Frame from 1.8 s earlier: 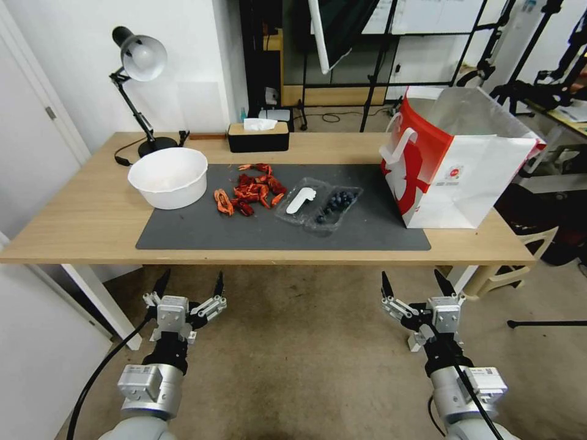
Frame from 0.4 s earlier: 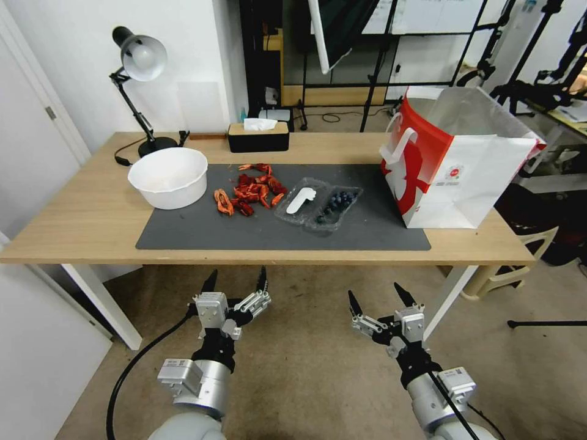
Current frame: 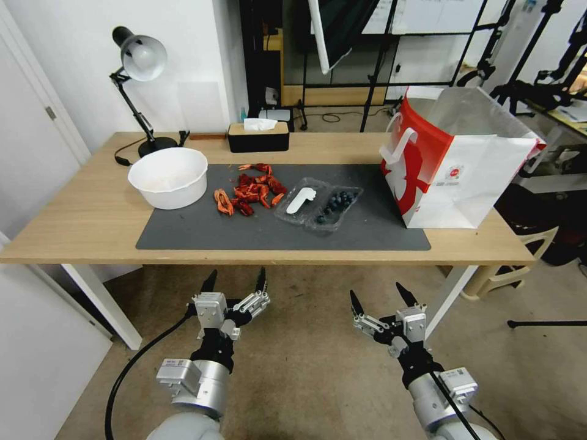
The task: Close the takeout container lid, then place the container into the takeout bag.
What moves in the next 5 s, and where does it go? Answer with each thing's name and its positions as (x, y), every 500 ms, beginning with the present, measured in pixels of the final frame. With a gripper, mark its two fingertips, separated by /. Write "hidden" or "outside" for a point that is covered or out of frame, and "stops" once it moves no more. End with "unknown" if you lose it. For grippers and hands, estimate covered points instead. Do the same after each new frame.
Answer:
robot's left gripper: (218, 271)/(263, 268) (218, 270)/(263, 267) (243, 268)/(278, 259) (272, 238)/(290, 216) (294, 221)/(313, 194) (306, 222)/(325, 193) (302, 227)/(321, 199) (303, 228)/(321, 200) (304, 227)/(322, 199) (310, 223)/(326, 194) (315, 220)/(328, 190)
robot's right gripper: (395, 284)/(351, 292) (398, 284)/(354, 291) (396, 284)/(353, 292) (392, 286)/(350, 295) (396, 289)/(353, 297) (397, 290)/(354, 297) (395, 290)/(353, 298) (395, 291)/(352, 299) (391, 293)/(349, 301) stops

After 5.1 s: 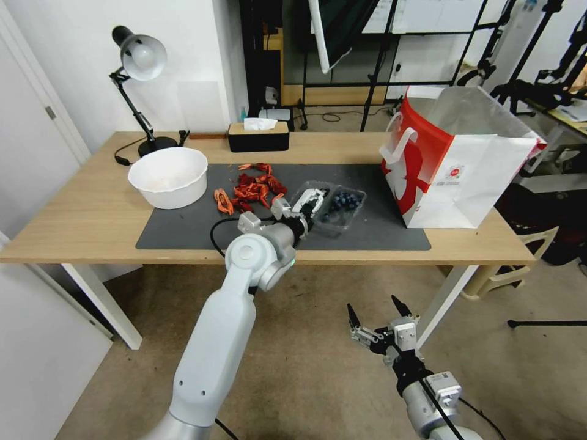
robot's left gripper: (316, 221)/(330, 191) (336, 227)/(352, 197) (340, 224)/(357, 194) (284, 234)/(310, 218) (227, 248)/(268, 257) (216, 268)/(257, 276) (216, 269)/(257, 276) (214, 274)/(255, 280) (236, 274)/(271, 270) (279, 259)/(297, 235) (305, 243)/(321, 217)
robot's right gripper: (391, 297)/(349, 306) (391, 299)/(348, 307) (391, 300)/(348, 308) (389, 295)/(346, 305) (403, 288)/(358, 296) (416, 284)/(370, 289) (415, 284)/(370, 289) (413, 284)/(368, 289) (413, 284)/(368, 289) (406, 280)/(362, 286) (404, 279)/(361, 286)

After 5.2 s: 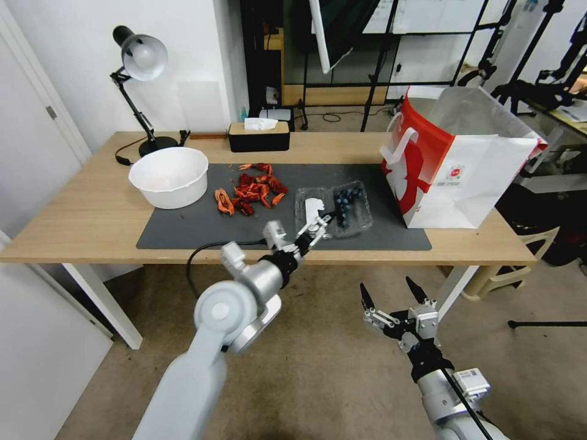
clear plastic blueberry container: (333, 212) (333, 212) (333, 212) (333, 212) (333, 212) (333, 212) (334, 210) (335, 206) (342, 205) (351, 205) (352, 205)
robot's left gripper: (317, 240)/(335, 214) (339, 239)/(361, 214) (336, 243)/(358, 218) (334, 242)/(355, 217) (331, 243)/(351, 216) (328, 242)/(347, 215) (326, 240)/(345, 213) (324, 224)/(348, 203) (323, 209)/(351, 193) (348, 202)/(374, 185) (365, 210)/(389, 190)

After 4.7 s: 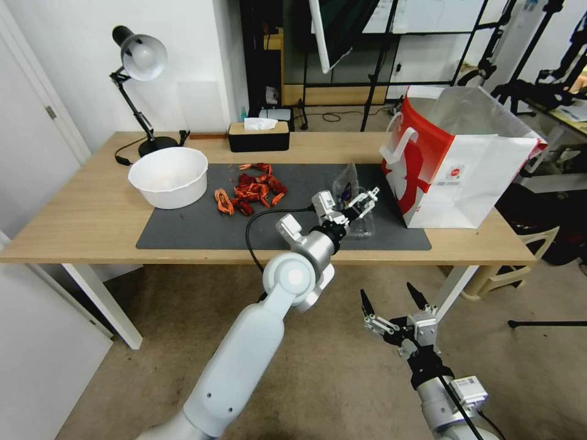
robot's left gripper: (358, 202)/(383, 183) (365, 214)/(386, 197) (365, 217)/(372, 212) (363, 216)/(363, 216) (361, 217)/(361, 217) (358, 217)/(358, 217) (356, 221)/(356, 221) stops
robot's right gripper: (406, 284)/(362, 292) (406, 284)/(362, 291) (413, 268)/(368, 274) (424, 224)/(390, 218) (429, 202)/(408, 186) (418, 193)/(397, 173) (402, 200)/(379, 180) (389, 205)/(364, 187) (377, 208)/(352, 191) (369, 212)/(345, 194) (359, 211)/(347, 202)

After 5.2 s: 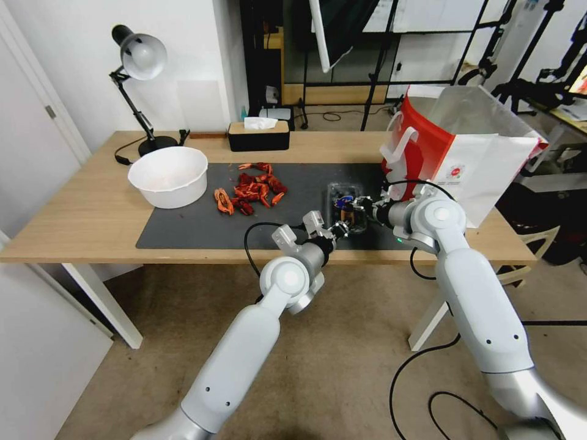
clear plastic blueberry container: (347, 208) (348, 207) (342, 199) (346, 190) (373, 154) (428, 78) (478, 59) (457, 111) hidden hidden hidden
robot's left gripper: (351, 219)/(351, 219) (329, 214)/(329, 214) (285, 232)/(290, 230) (246, 244)/(272, 244) (206, 267)/(245, 264) (197, 275)/(237, 271) (203, 275)/(242, 270) (204, 271)/(243, 267) (206, 268)/(244, 264) stops
robot's right gripper: (356, 210)/(350, 205) (355, 202)/(355, 202) (348, 190)/(348, 190) (360, 184)/(360, 184) (358, 161)/(358, 161) (427, 72)/(426, 72) (506, 45)/(505, 45) (485, 99)/(477, 93) (489, 105)/(462, 87) (467, 82)/(426, 73) (432, 148)/(390, 151)

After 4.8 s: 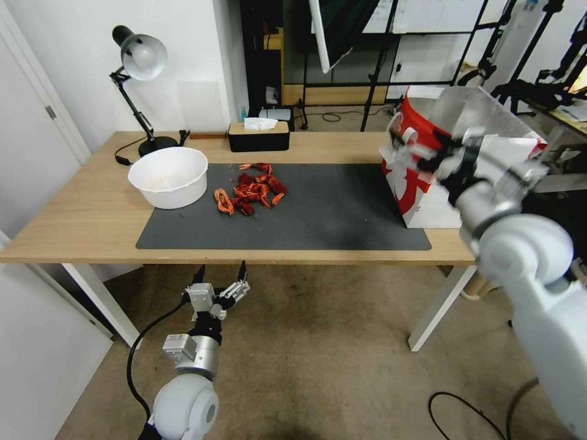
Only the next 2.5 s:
robot's right gripper: (439, 118)/(397, 118) (423, 202)/(382, 205) (425, 235)/(383, 236) (423, 261)/(382, 259) (420, 267)/(380, 264) (420, 267)/(379, 264)

